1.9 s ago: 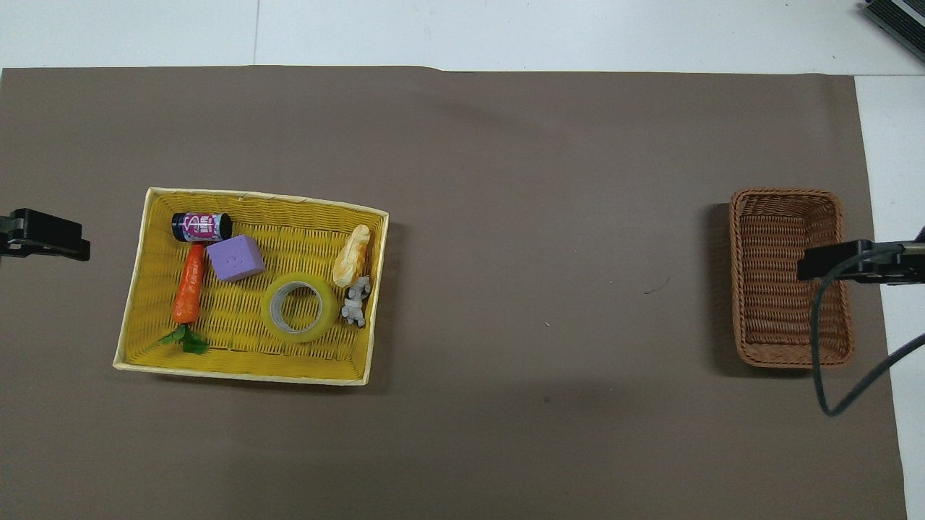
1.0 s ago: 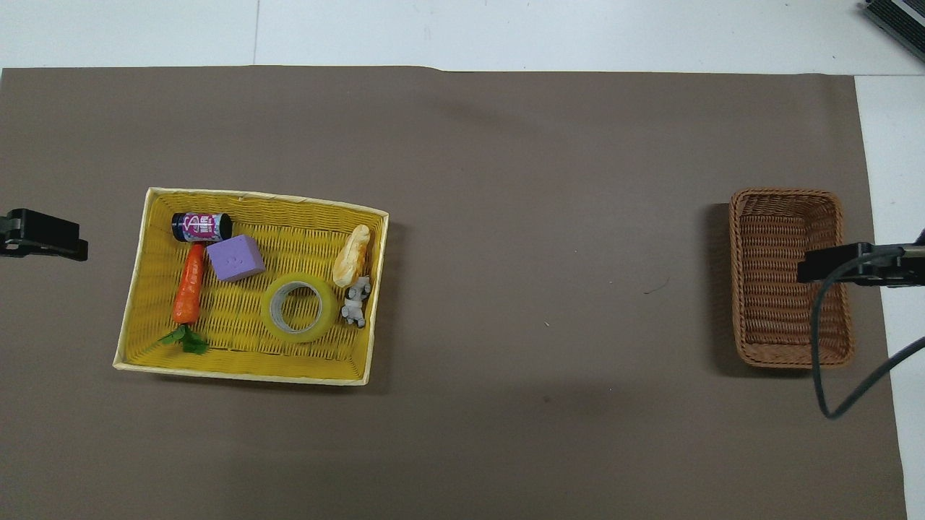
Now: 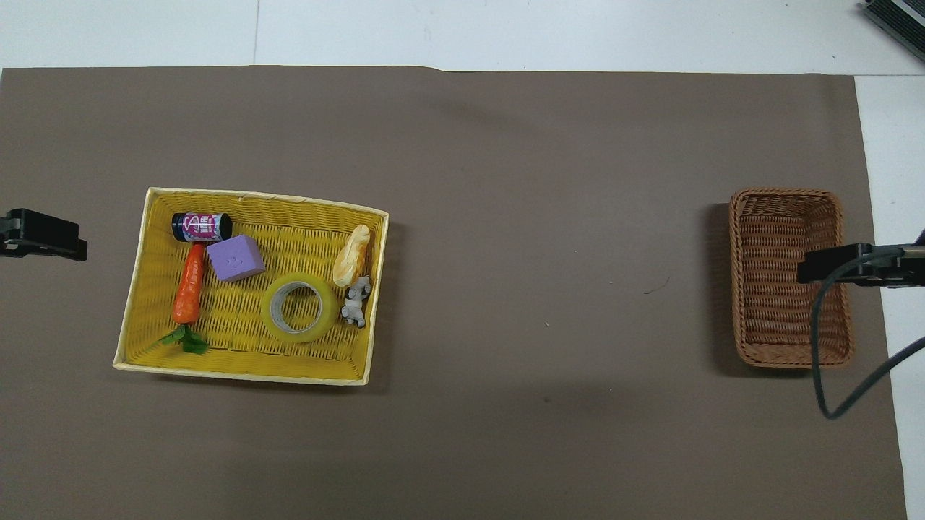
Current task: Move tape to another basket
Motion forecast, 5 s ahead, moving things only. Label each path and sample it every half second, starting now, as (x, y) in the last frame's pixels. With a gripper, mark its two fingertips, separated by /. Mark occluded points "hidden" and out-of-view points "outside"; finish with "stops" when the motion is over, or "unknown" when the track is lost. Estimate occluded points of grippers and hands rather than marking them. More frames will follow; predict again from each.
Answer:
yellow tape roll: (299, 308) (299, 308) (299, 308) (299, 308) (299, 308) (300, 307) (305, 290) (299, 274) (298, 257) (342, 256) (436, 274)
robot's left gripper: (77, 250)/outside (77, 250)/outside (145, 252)/(70, 260) (239, 259)/(174, 273) (266, 284)/(210, 303) (289, 297)/(243, 313) (281, 298)/(270, 303) (274, 281)/(262, 286) (251, 261)/(238, 265) (304, 259)/(291, 263) (412, 274)/(398, 276)
robot's right gripper: (886, 279)/(802, 274) (887, 279)/(803, 274) (891, 279)/(807, 274) (891, 279)/(807, 274) (891, 279)/(807, 274) (892, 279)/(808, 274) (892, 279)/(808, 274) (891, 279)/(807, 274) (828, 282)/(754, 278) (677, 276)/(609, 263) (598, 273)/(541, 253)

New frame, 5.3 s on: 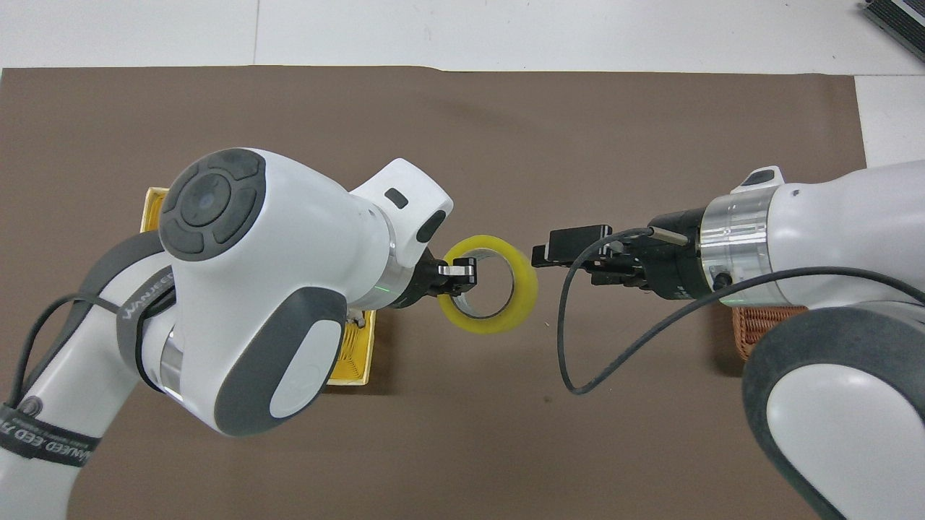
yellow tape roll: (487, 285) (533, 275) (551, 264) (555, 260) (555, 260) (559, 257) (620, 241) (741, 260) (861, 296) (876, 291) (825, 273)
robot's left gripper: (455, 285)/(440, 286) (501, 277)/(485, 280) (516, 266)/(499, 268) (527, 261)/(499, 269) (471, 254)/(396, 286) (335, 230)/(262, 249) (192, 244)/(117, 252) (122, 266)/(48, 276) (107, 255)/(30, 261) (100, 254)/(21, 258) (90, 254)/(7, 257)
robot's right gripper: (589, 276)/(534, 259) (588, 280)/(536, 270) (576, 275)/(545, 269) (564, 273)/(557, 270) (561, 273)/(561, 273) (564, 271)/(564, 271) (608, 250)/(608, 250) (745, 273)/(745, 273) (866, 309)/(866, 309) (879, 300)/(879, 300) (822, 275)/(822, 275)

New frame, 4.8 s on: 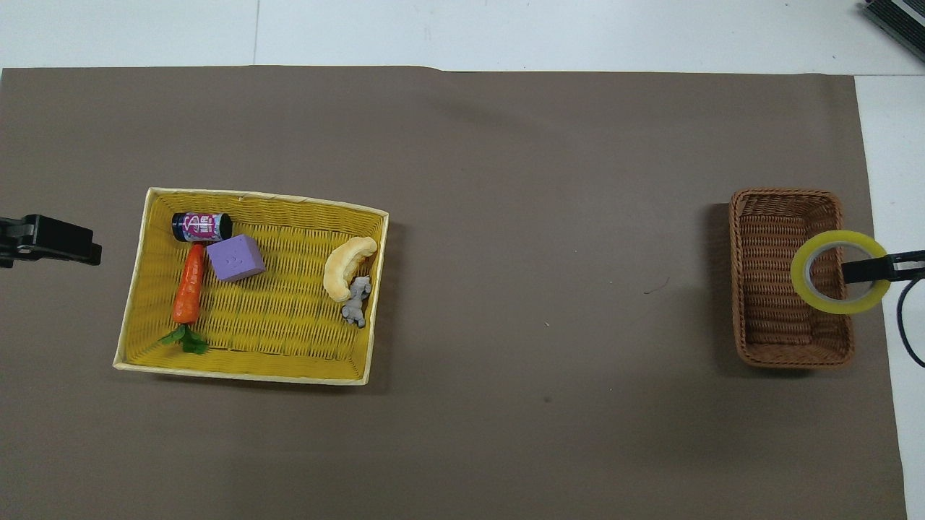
yellow tape roll: (840, 272) (806, 274) (791, 279) stops
robot's right gripper: (843, 278)/(843, 278) (808, 279)/(808, 279) (794, 283)/(794, 283) (795, 282)/(785, 283) (831, 255)/(796, 257) (839, 201)/(791, 202) (816, 194)/(757, 189) (790, 214)/(722, 203) (883, 242)/(803, 225) (898, 288)/(814, 271) (897, 278)/(813, 262)

